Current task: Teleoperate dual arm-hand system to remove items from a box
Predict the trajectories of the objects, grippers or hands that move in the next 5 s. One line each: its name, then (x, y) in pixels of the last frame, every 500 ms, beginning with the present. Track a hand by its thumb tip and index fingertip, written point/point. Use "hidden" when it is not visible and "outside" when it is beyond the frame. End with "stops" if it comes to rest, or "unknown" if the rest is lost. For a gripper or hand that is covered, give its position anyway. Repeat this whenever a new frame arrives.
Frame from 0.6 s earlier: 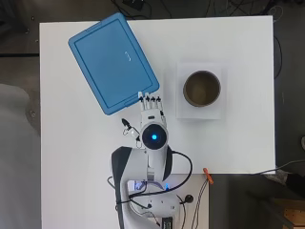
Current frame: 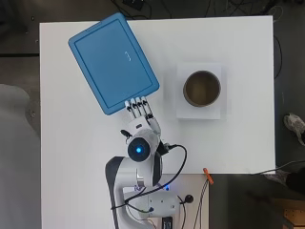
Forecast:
blue plastic lid: (113, 63) (113, 63) (113, 63) (114, 63) (114, 61) (99, 49) (91, 34) (89, 31) (81, 20) (128, 13) (128, 13)
clear plastic box: (114, 65) (114, 65) (114, 65) (114, 64) (114, 63) (107, 61) stops
five-fingered robot hand: (121, 131)/(126, 102) (123, 122)/(127, 98) (124, 114)/(127, 94) (123, 104)/(126, 88) (119, 92)/(122, 79) (95, 79)/(101, 66) (62, 68)/(68, 59) (86, 94)/(97, 77) (97, 58)/(105, 45) (100, 51)/(105, 40) (101, 51)/(109, 39)

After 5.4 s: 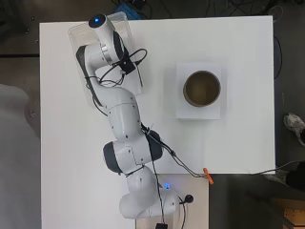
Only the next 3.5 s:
red snack packet: hidden (99, 68) (99, 75) (106, 72) (115, 67) (137, 71) (163, 78) (191, 87)
five-fingered robot hand: (102, 52)/(111, 43) (95, 65)/(95, 57) (96, 78)/(98, 69) (106, 77)/(108, 67) (117, 72)/(118, 60) (140, 76)/(141, 64) (166, 82)/(166, 70) (193, 92)/(195, 81)

